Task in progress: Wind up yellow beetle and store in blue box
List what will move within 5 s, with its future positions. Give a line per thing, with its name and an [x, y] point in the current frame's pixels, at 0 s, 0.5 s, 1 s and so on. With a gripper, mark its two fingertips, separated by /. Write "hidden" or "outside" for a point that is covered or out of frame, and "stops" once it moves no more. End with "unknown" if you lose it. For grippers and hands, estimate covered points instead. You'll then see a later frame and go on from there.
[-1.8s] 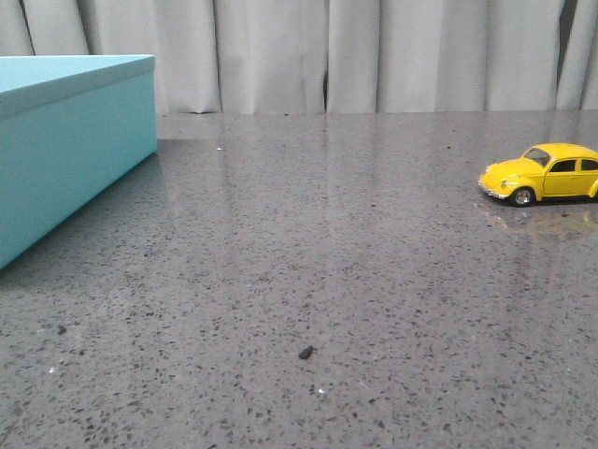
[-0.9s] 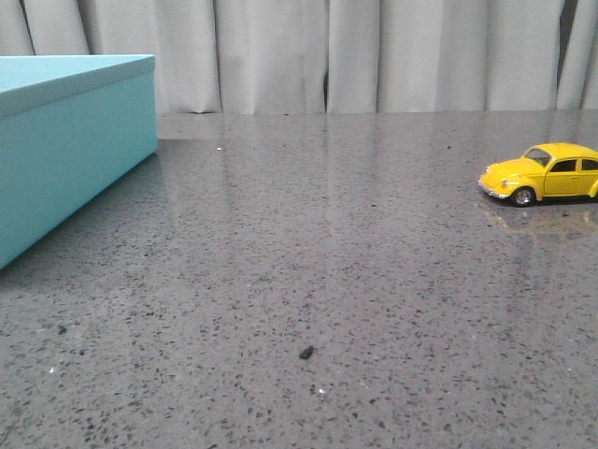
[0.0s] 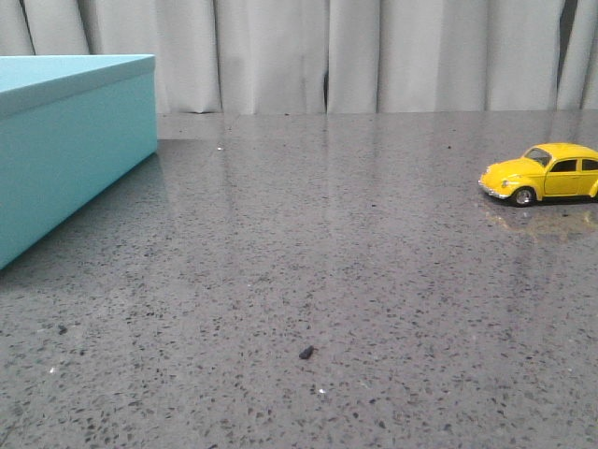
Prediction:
right gripper: outside outside outside outside outside [595, 83]/[596, 80] [583, 102]/[586, 98] [571, 132]/[575, 128] [567, 144]/[572, 141] [567, 149]/[572, 144] [571, 149]/[575, 145]

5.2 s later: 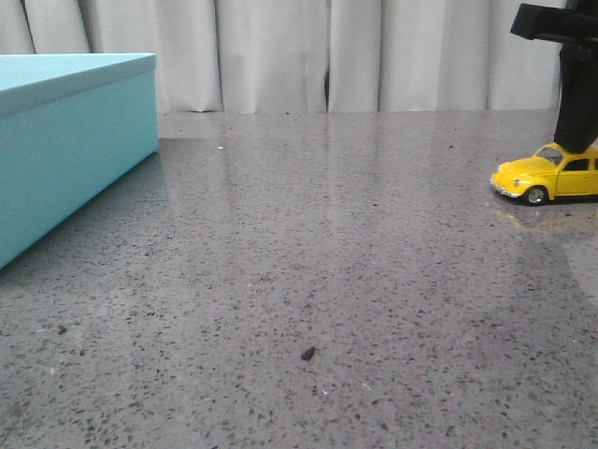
yellow toy beetle car: [562, 174] [578, 172] [528, 174] [442, 179] [406, 181] stops
left gripper: outside outside outside outside outside outside outside outside [398, 115]/[373, 109] [403, 150]/[378, 142] [409, 181]/[384, 168]

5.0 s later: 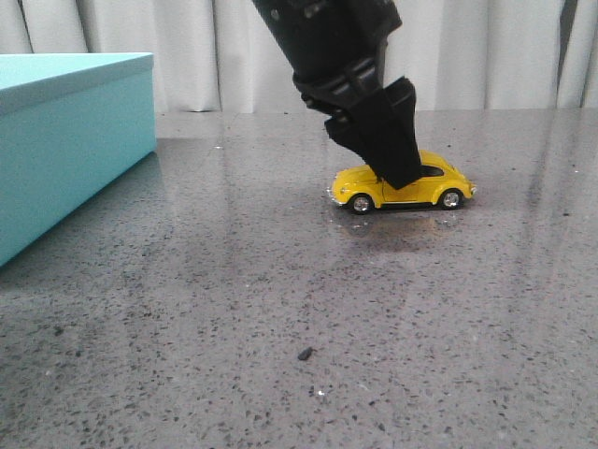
yellow toy beetle car: [402, 181] [402, 181] [396, 130] [391, 78] [275, 1] hidden [1, 74] hidden hidden hidden hidden
left gripper: [409, 181]/[384, 168] [409, 216]/[389, 194] [400, 155]/[384, 140] [392, 94]/[379, 86] [274, 12]/[268, 5] outside outside [0, 145]/[0, 134] outside outside outside

